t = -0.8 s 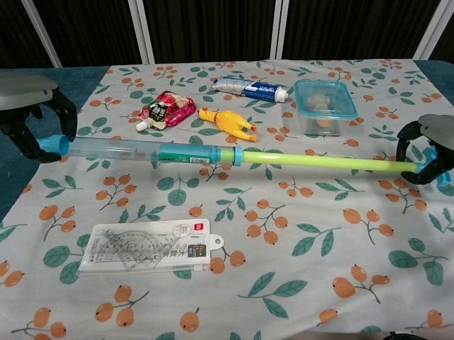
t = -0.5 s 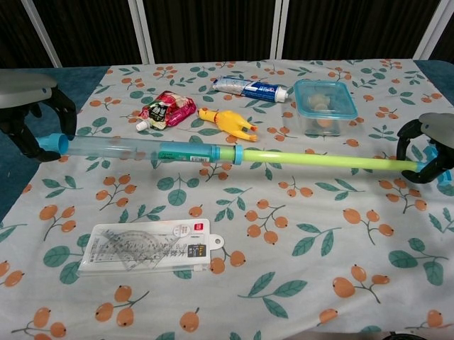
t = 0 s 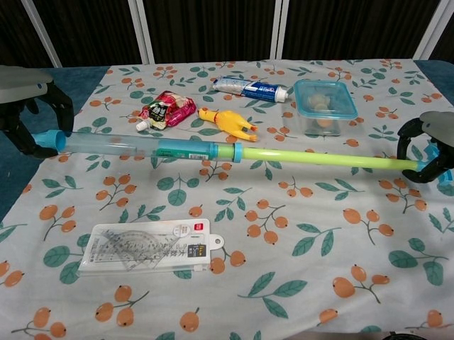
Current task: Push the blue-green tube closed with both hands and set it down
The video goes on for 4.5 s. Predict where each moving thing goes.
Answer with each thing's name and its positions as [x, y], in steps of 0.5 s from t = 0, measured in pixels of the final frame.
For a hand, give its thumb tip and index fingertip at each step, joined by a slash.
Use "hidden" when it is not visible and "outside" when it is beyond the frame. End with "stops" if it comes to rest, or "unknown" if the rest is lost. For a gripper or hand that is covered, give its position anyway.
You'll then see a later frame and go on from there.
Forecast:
blue-green plunger tube: [238, 152] [238, 153] [241, 152] [247, 148] [252, 148] [255, 149] [258, 151] [264, 162] [267, 183] [265, 190]
left robot hand: [55, 153]/[67, 134] [58, 155]/[70, 135] [67, 156]/[79, 136] [86, 156]/[97, 136] [105, 158]/[116, 138] [118, 160]/[128, 140] [127, 165]/[135, 144] [129, 169]/[141, 140] [104, 167]/[122, 116] [72, 161]/[90, 93]
right robot hand: [404, 172]/[402, 160] [402, 171]/[399, 159] [393, 168]/[390, 156] [373, 162]/[370, 149] [358, 159]/[354, 146] [348, 160]/[343, 147] [340, 160]/[337, 147] [340, 163]/[334, 147] [367, 172]/[351, 131] [397, 172]/[378, 105]

